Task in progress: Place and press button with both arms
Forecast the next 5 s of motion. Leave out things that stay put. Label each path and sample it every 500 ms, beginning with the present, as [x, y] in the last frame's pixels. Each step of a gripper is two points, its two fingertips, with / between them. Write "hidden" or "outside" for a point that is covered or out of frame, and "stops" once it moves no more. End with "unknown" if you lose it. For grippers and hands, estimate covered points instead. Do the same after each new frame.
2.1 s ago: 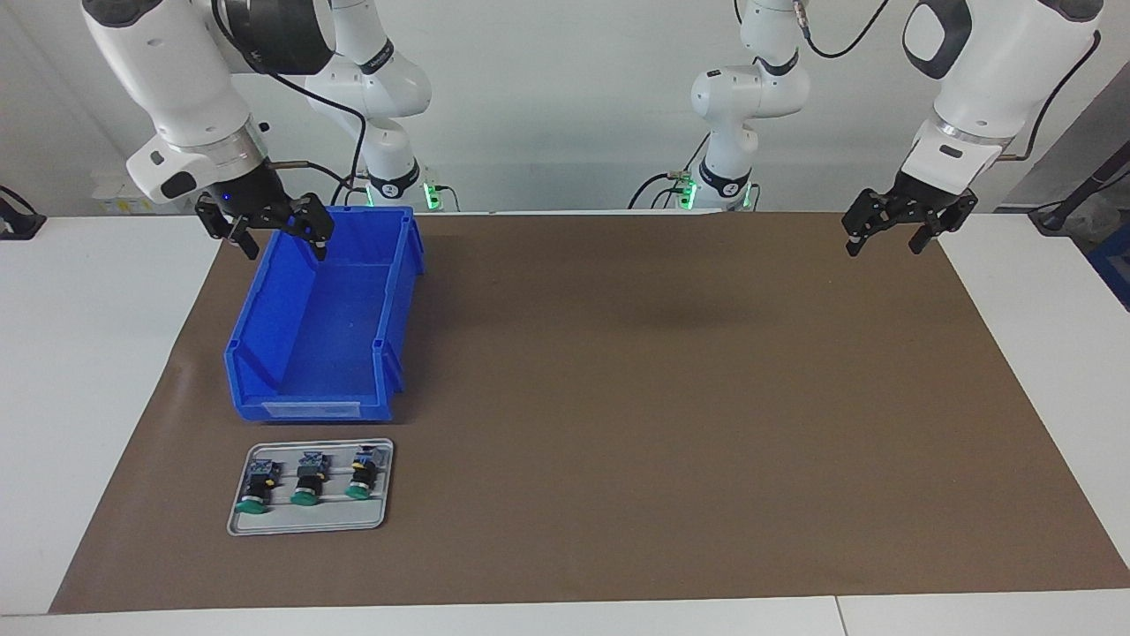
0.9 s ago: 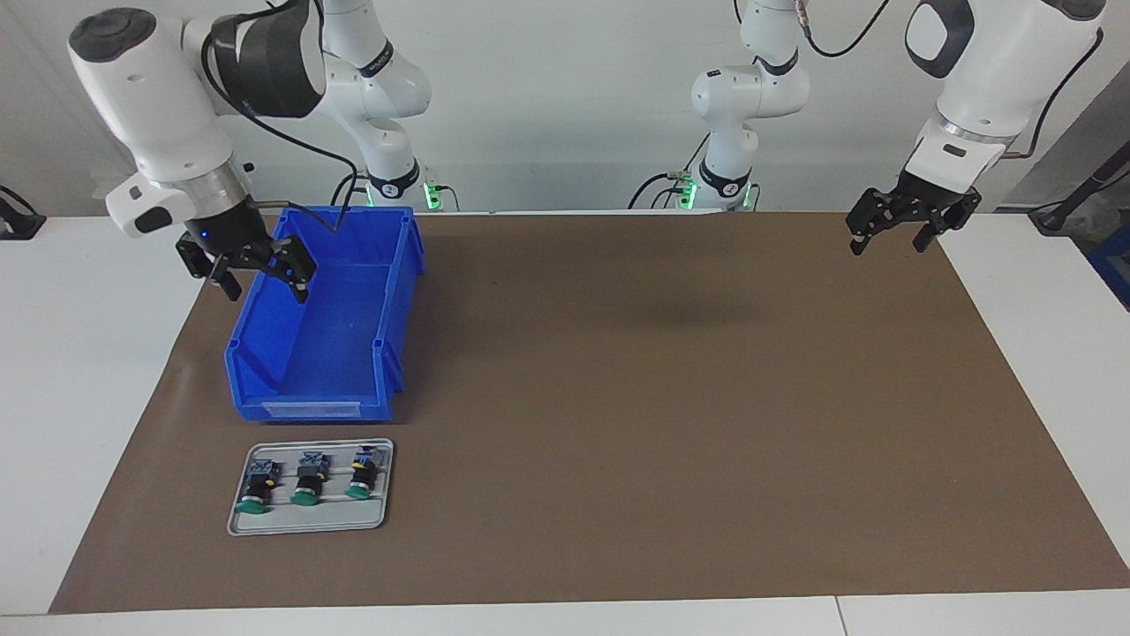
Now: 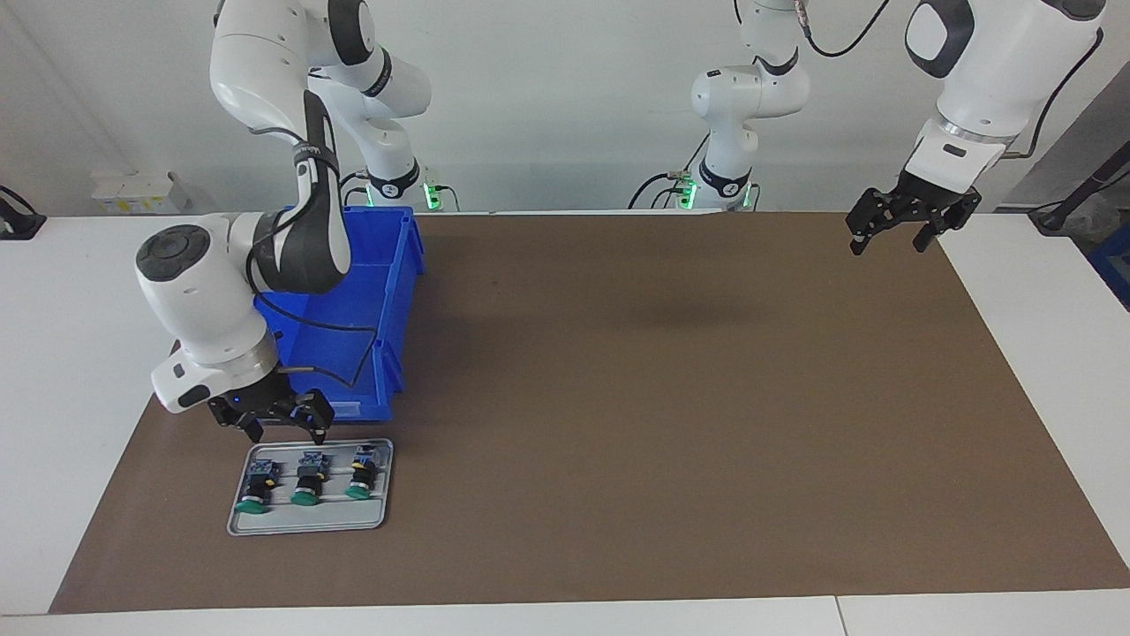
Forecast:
green-capped push button: [309, 479] [309, 479] [310, 462] [312, 446] [362, 418] [485, 372] [566, 358] [618, 353] [634, 359] stops
robot's right gripper: [264, 451]/[320, 453] [277, 469]/[330, 470] [293, 475]/[331, 475] [290, 464]/[314, 464] [367, 411]/[386, 422] [496, 362]/[507, 379] [574, 353]/[576, 372] [635, 350]/[635, 368] [642, 358]/[643, 375] [635, 348]/[637, 364] [636, 330]/[641, 365]

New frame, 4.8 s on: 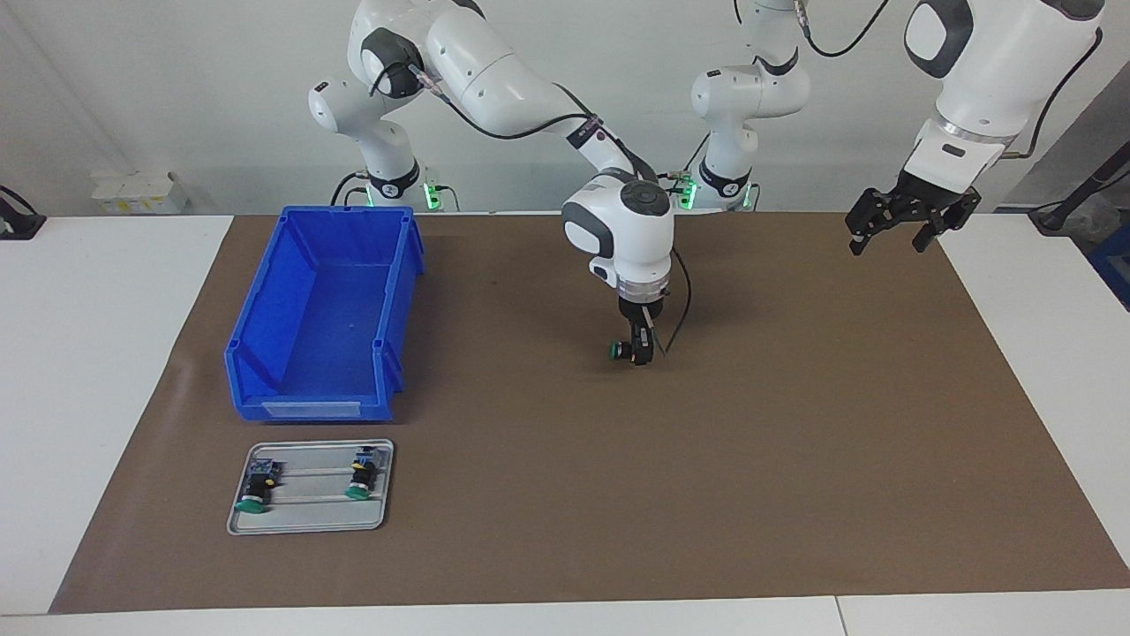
robot's left gripper: [860, 249]/[919, 245] [845, 251]/[908, 255] [769, 260]/[828, 285] [708, 272]/[739, 311] [694, 283]/[713, 324] [657, 302]/[672, 341] [617, 318]/[630, 355] [612, 324]/[625, 361] [612, 330]/[624, 362] [617, 344]/[623, 359] [629, 354]/[636, 369]
robot's right gripper: [636, 338]/[640, 364] [611, 324]/[617, 361] [503, 309]/[517, 347] [384, 282]/[417, 315] [299, 266]/[354, 280] [257, 259]/[320, 260] [256, 255]/[321, 255] [256, 254]/[322, 254] [257, 252]/[323, 253] [258, 249]/[322, 251] [265, 247]/[327, 251]

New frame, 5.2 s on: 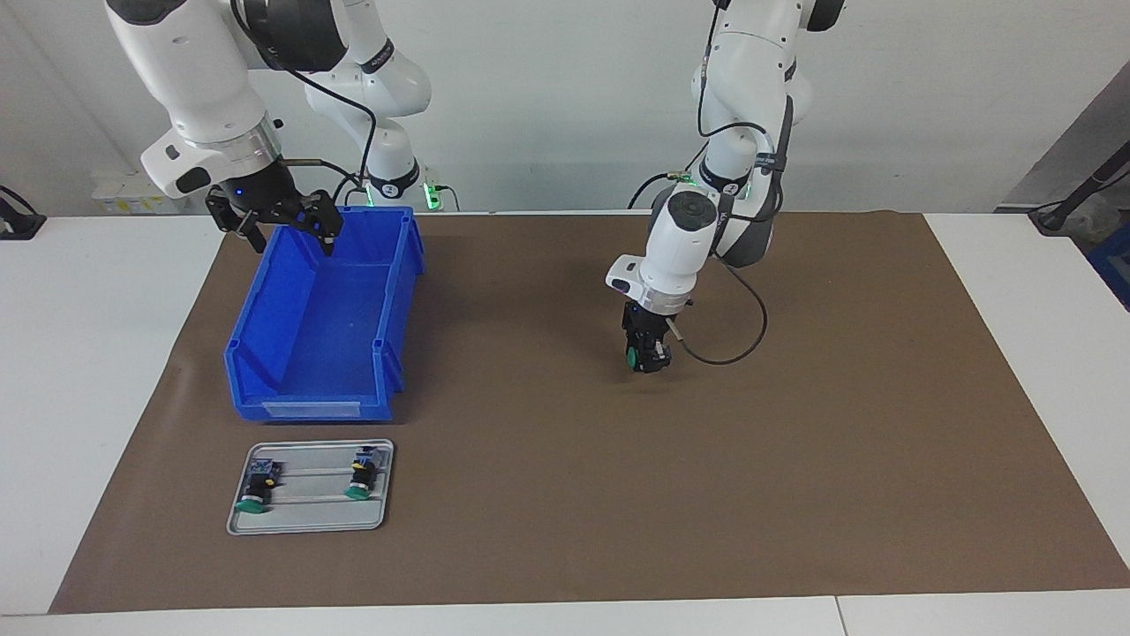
green-capped push button: [646, 357] [690, 355] [703, 341] [704, 334] [688, 337] [678, 337] [670, 333] stops
robot's left gripper: [646, 362]/[656, 377] [668, 351]/[679, 368] [699, 332]/[708, 351] [683, 322]/[692, 340] [665, 334]/[673, 351] [650, 331]/[659, 348] [647, 317]/[654, 333] [651, 318]/[658, 334] [650, 317]/[658, 335] [650, 312]/[663, 340] [655, 309]/[671, 346]

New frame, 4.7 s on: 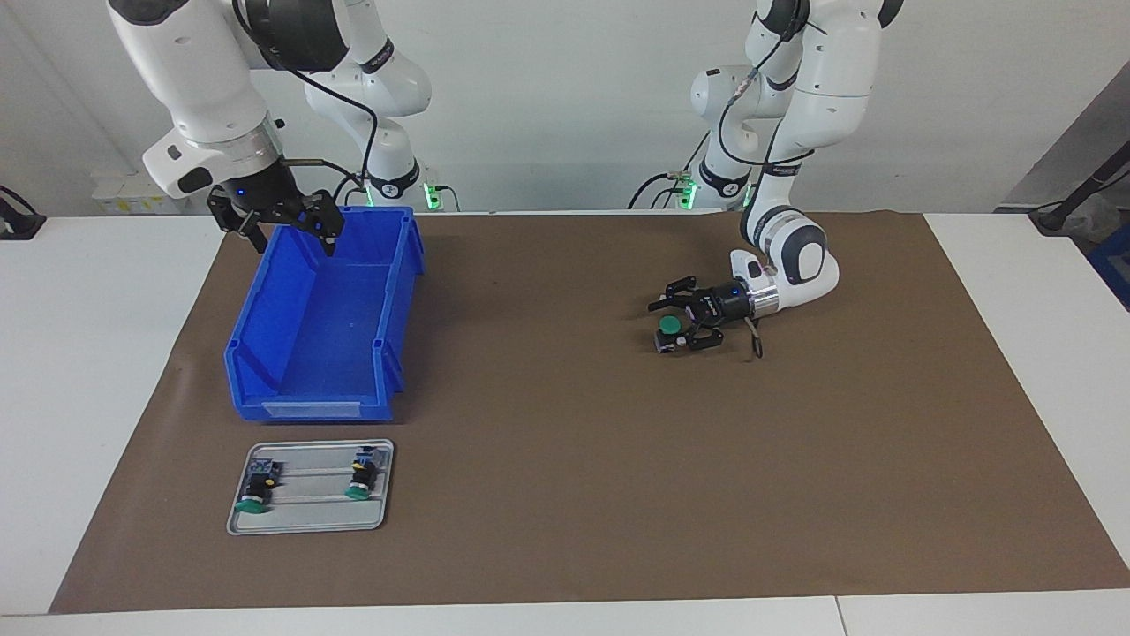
robot's left gripper: [651, 310]/[665, 342] [655, 308]/[672, 346] [668, 309]/[687, 347] [714, 324]/[735, 355] [761, 334]/[783, 368] [779, 306]/[800, 342] [759, 283]/[782, 301] [710, 303]/[713, 304] [685, 313]/[686, 313] [678, 321]/[678, 321] [670, 323]/[671, 323]

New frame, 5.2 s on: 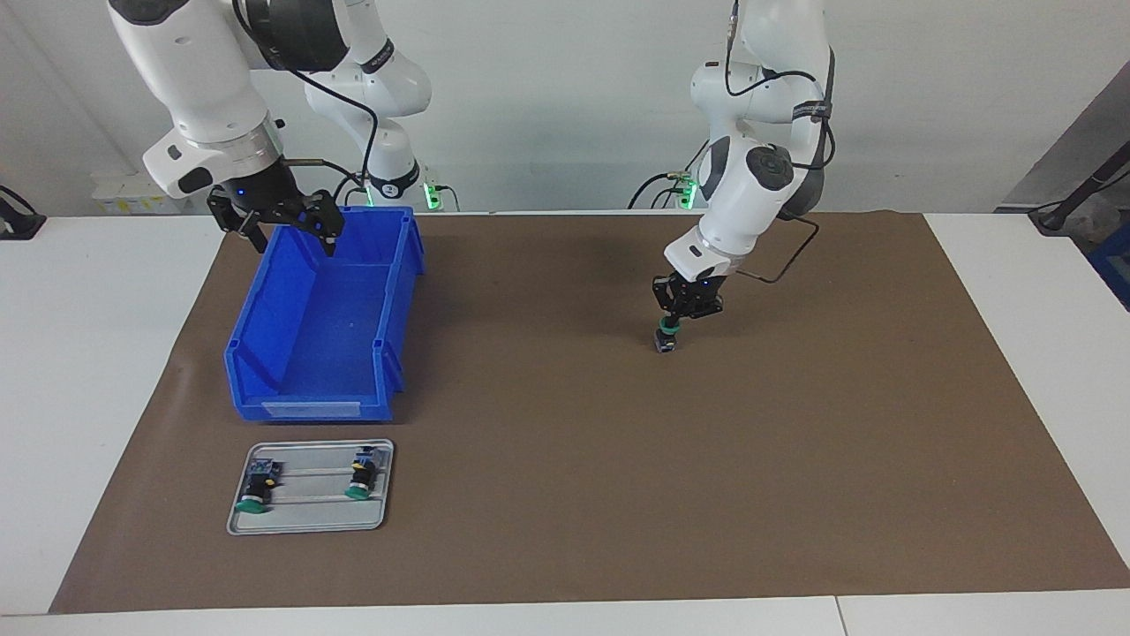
robot's left gripper: [669, 323]/[669, 324] [670, 326]/[671, 326] [672, 325]/[672, 326] [722, 307]/[722, 307] [843, 266]/[843, 266] [851, 247]/[871, 248] [835, 254]/[896, 256] [846, 260]/[908, 261] [864, 266]/[928, 265] stops
robot's right gripper: [266, 247]/[329, 250] [266, 247]/[329, 250] [266, 247]/[329, 250] [277, 248]/[340, 250] [352, 247]/[411, 254] [469, 258]/[518, 274] [558, 283]/[598, 309] [620, 295]/[652, 324] [652, 317]/[679, 345] [655, 326]/[681, 353] [650, 329]/[674, 356]

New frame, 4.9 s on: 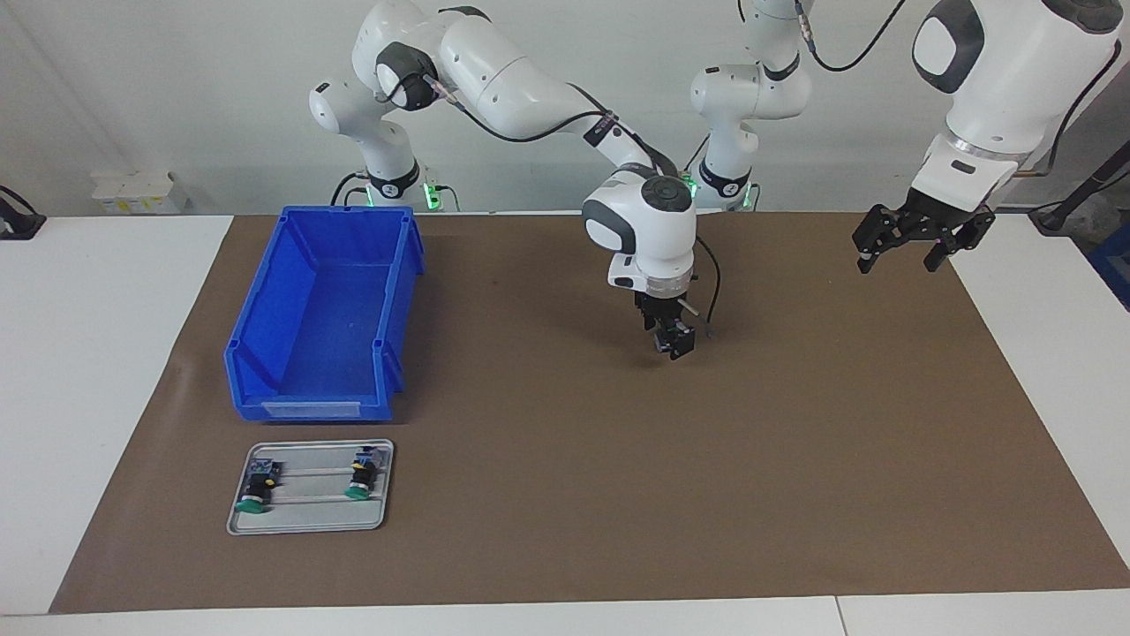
green-capped push button: [667, 334] [667, 334] [666, 334] [666, 330] [637, 325] [588, 320] [484, 302] [364, 315] [313, 337] [320, 353] [327, 369]
robot's right gripper: [650, 330]/[674, 357] [651, 324]/[674, 351] [657, 322]/[676, 345] [661, 327]/[673, 342] [645, 319]/[661, 332] [541, 309]/[560, 321] [415, 288]/[438, 295] [326, 305]/[352, 305] [306, 349]/[332, 345] [314, 360]/[338, 357] [322, 372]/[344, 370]

